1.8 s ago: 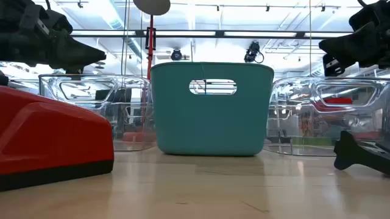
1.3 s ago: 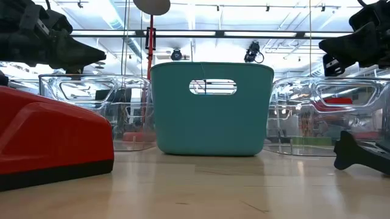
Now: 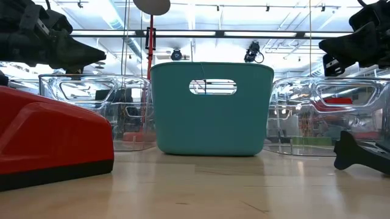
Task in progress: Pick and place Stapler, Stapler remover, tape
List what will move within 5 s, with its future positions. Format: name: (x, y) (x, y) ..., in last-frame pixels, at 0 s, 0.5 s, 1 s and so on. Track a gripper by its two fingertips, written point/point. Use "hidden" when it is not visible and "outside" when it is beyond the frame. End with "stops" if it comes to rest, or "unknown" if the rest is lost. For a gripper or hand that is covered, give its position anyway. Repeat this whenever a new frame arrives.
robot's right gripper: (320, 46)/(320, 46) (320, 46)/(320, 46) (320, 46)/(320, 46) (320, 46)/(320, 46) (320, 45)/(320, 45) (312, 32)/(312, 32) (313, 21)/(313, 21) outside outside outside outside

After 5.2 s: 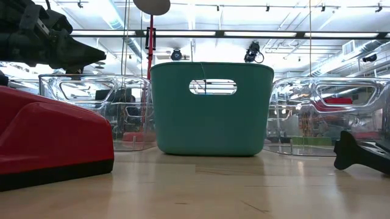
robot's right gripper: outside outside outside outside (311, 3)/(311, 3) (316, 15)/(316, 15) (315, 24)/(315, 24) (298, 48)/(298, 48) (290, 72)/(290, 72) (293, 96)/(297, 96) (294, 114)/(304, 112)

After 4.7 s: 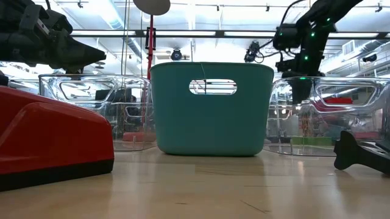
robot's right gripper: (294, 105)/(300, 103) (297, 119)/(308, 115) (301, 130)/(311, 126) (289, 128)/(299, 125) (289, 136)/(299, 133) (290, 135)/(300, 132) (288, 134)/(299, 130) (286, 139)/(298, 136) (282, 139)/(293, 137) (286, 139)/(292, 137) (294, 137)/(301, 135)

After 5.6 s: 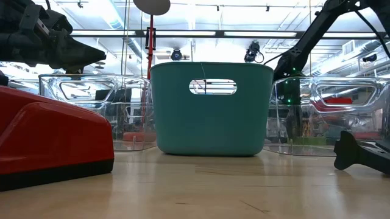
green tape roll: (307, 141) (305, 137) (303, 132) (299, 120) (294, 104) (287, 89) (274, 78) (250, 61) (224, 41) (207, 54) (202, 72)
robot's right gripper: (292, 143)/(298, 141) (293, 142)/(296, 141) (294, 138)/(296, 137) (292, 124)/(295, 123) (287, 109)/(289, 108) (280, 89)/(282, 89) (270, 76)/(271, 77) (246, 54)/(245, 57) (224, 31)/(223, 34) (210, 45)/(208, 49) (206, 63)/(203, 66)

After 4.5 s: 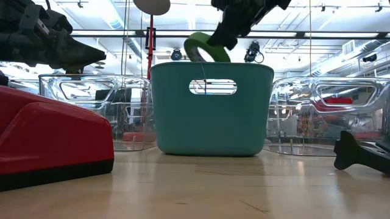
green tape roll: (207, 54) (202, 72) (198, 71) (191, 94) hidden hidden hidden hidden hidden hidden hidden
robot's right gripper: (210, 45)/(208, 49) (206, 63)/(203, 66) (201, 60)/(198, 65) (200, 61)/(198, 68) (200, 61)/(198, 69) (205, 51)/(203, 59) (215, 55)/(216, 60) (238, 79)/(241, 79) (259, 91)/(260, 89) (267, 99)/(264, 99) (269, 112)/(266, 111)

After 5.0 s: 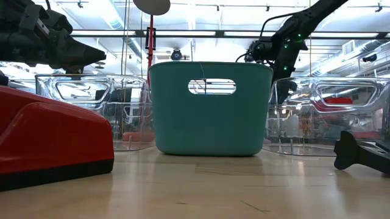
robot's right gripper: (269, 112)/(266, 111) (265, 111)/(263, 110) (267, 102)/(266, 100) (248, 95)/(247, 95) (244, 96)/(245, 97) (236, 106)/(244, 107) (232, 122)/(245, 124) (236, 135)/(249, 134) (236, 143)/(249, 141) (238, 143)/(247, 141) (240, 142)/(245, 142)

